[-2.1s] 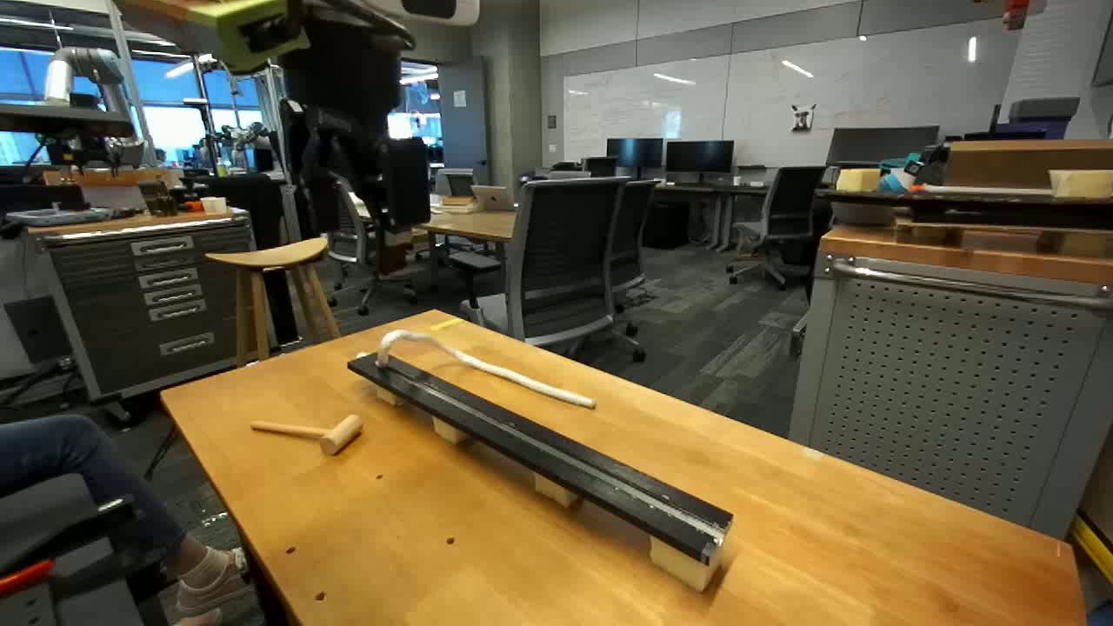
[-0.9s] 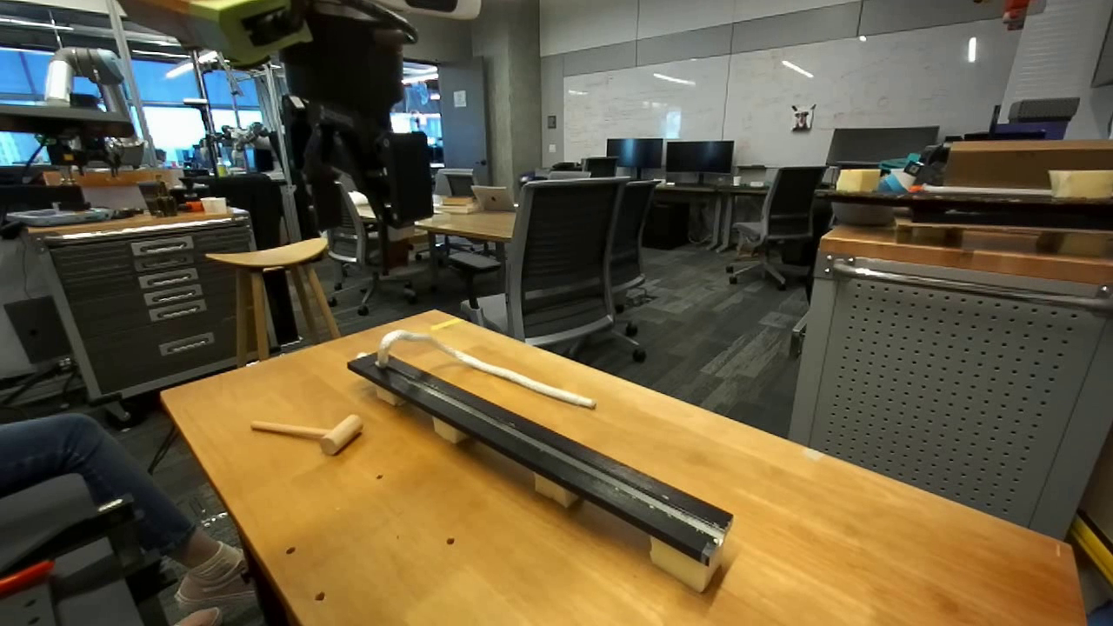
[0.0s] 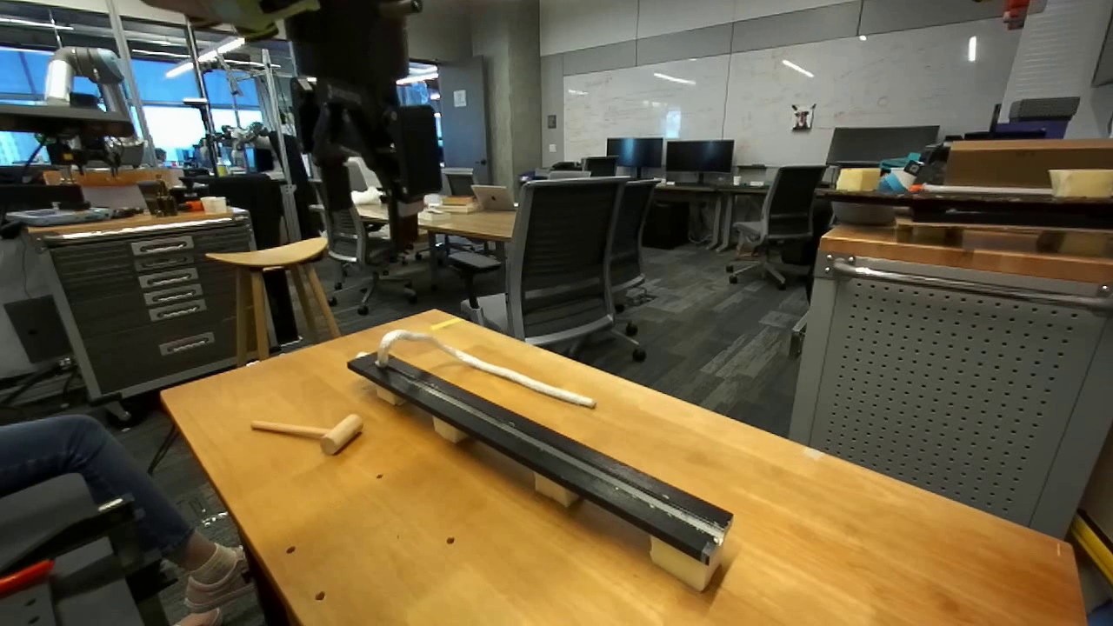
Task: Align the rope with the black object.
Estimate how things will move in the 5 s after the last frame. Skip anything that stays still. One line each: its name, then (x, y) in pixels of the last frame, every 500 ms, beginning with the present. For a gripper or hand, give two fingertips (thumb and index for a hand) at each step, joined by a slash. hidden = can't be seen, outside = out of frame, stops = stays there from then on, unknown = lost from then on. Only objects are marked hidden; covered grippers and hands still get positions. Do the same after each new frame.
human hand: outside outside (30, 139)/(40, 148) (72, 167)/(81, 177) (115, 196)/(123, 206) (115, 216)/(122, 226) (87, 231)/(93, 240) (58, 245)/(64, 254) (36, 244)/(48, 249) (24, 238)/(36, 242) (14, 233)/(23, 238)
gripper: (405, 244)/(342, 214) (475, 139)/(411, 128) (543, 97)/(477, 96) (609, 117)/(542, 118) (664, 171)/(598, 168) (663, 223)/(602, 214) (665, 266)/(613, 253) (620, 284)/(581, 269) (579, 298)/(552, 283) (576, 304)/(549, 288) (581, 309)/(565, 293)

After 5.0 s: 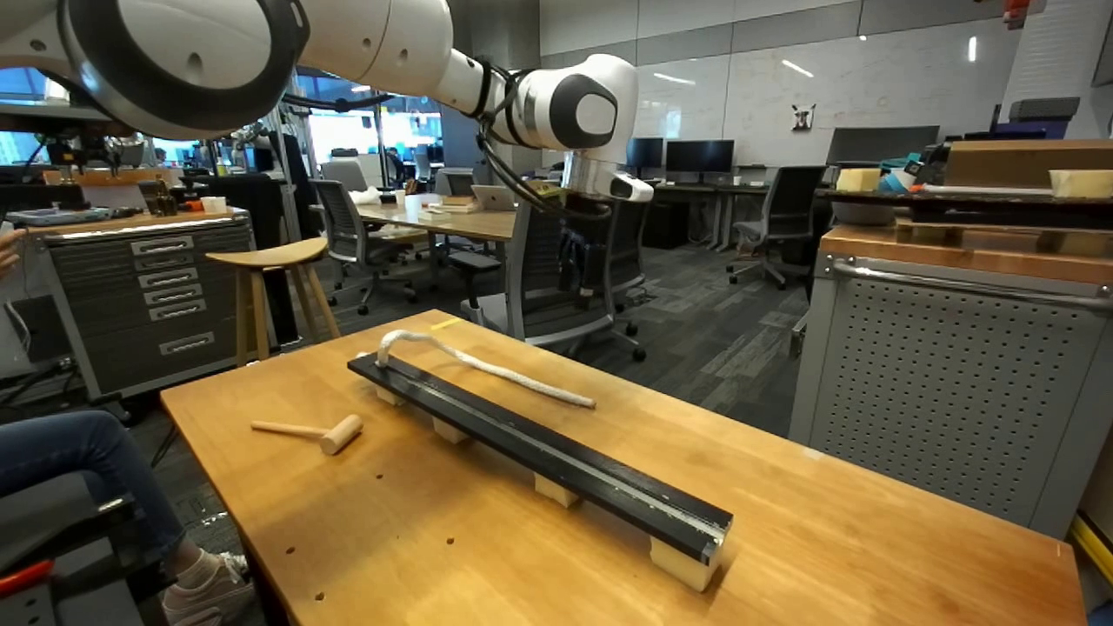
white rope: (478, 365) (478, 365) (478, 365) (478, 365) (478, 365) (478, 365) (478, 365) (487, 365) (505, 366) (506, 371) (510, 388)
human hand: (14, 233)/(23, 238) (8, 251)/(18, 256) (17, 285)/(30, 289) (17, 290)/(30, 294) (17, 290)/(28, 294) (15, 287)/(26, 290) (14, 284)/(25, 287) (21, 247)/(31, 252) outside outside outside
gripper: (581, 309)/(565, 293) (575, 343)/(578, 325) (553, 373)/(564, 358) (566, 402)/(579, 381) (571, 409)/(581, 390) (571, 404)/(573, 399) (572, 402)/(573, 400) (587, 392)/(588, 390) (613, 350)/(613, 348) (607, 349)/(607, 348) (602, 363)/(603, 362)

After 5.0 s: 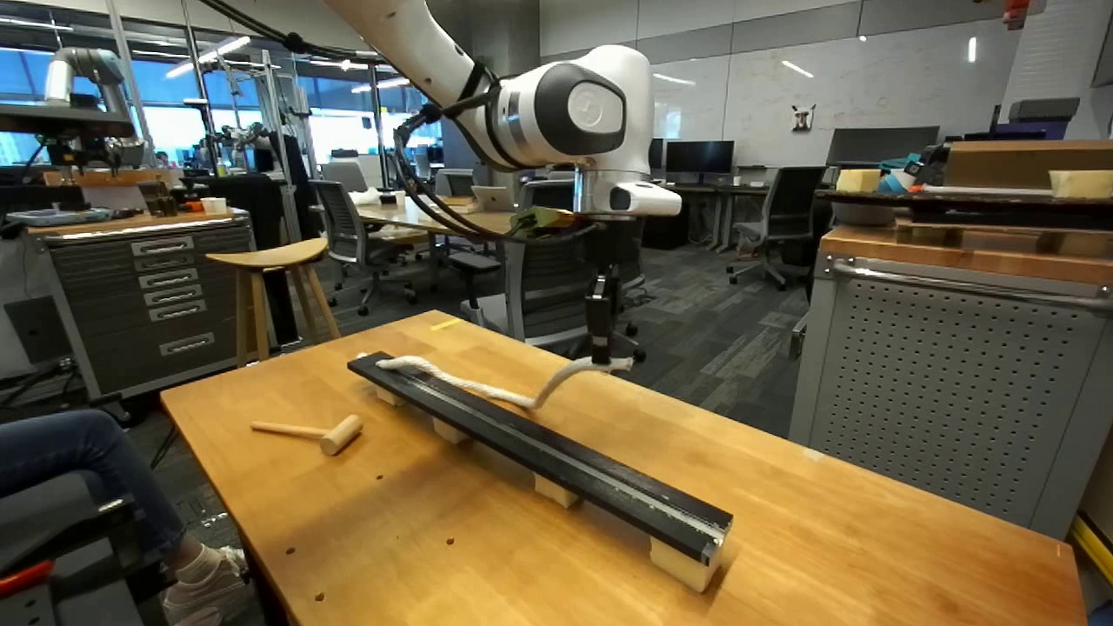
white rope: (510, 388) (511, 401) (516, 411) (516, 427) (520, 429) (525, 434) (534, 435) (539, 440) stops
human hand: outside outside outside outside outside (2, 313)/(5, 325) (11, 334)/(19, 340) (11, 349)/(21, 352) (9, 342)/(18, 345) (5, 319)/(12, 325) (2, 285)/(8, 291)
gripper: (602, 363)/(603, 362) (601, 388)/(602, 386) (618, 408)/(620, 405) (615, 449)/(618, 445) (631, 446)/(634, 442) (643, 457)/(646, 452) (664, 473)/(667, 469) (666, 505)/(669, 500) (672, 508)/(674, 504) (667, 516)/(681, 489) (650, 478)/(667, 428)

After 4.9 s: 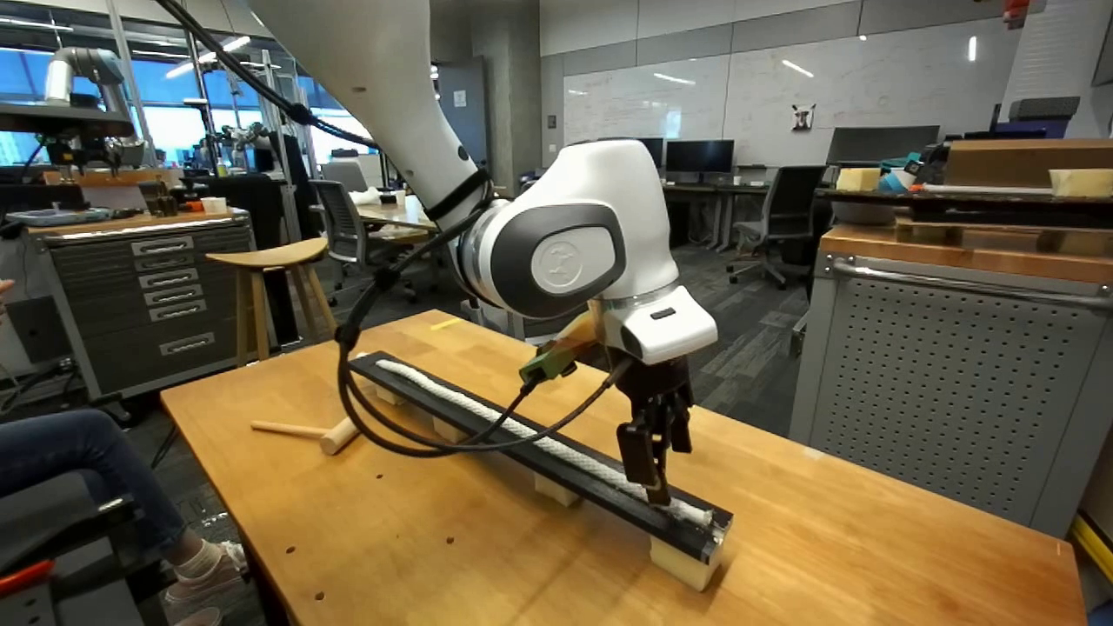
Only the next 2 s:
human hand: (2, 301)/(7, 308) (3, 245)/(12, 249) outside outside outside
gripper: (662, 501)/(681, 455) (607, 410)/(612, 368) (574, 386)/(560, 349) (579, 388)/(541, 358) (580, 377)/(537, 350)

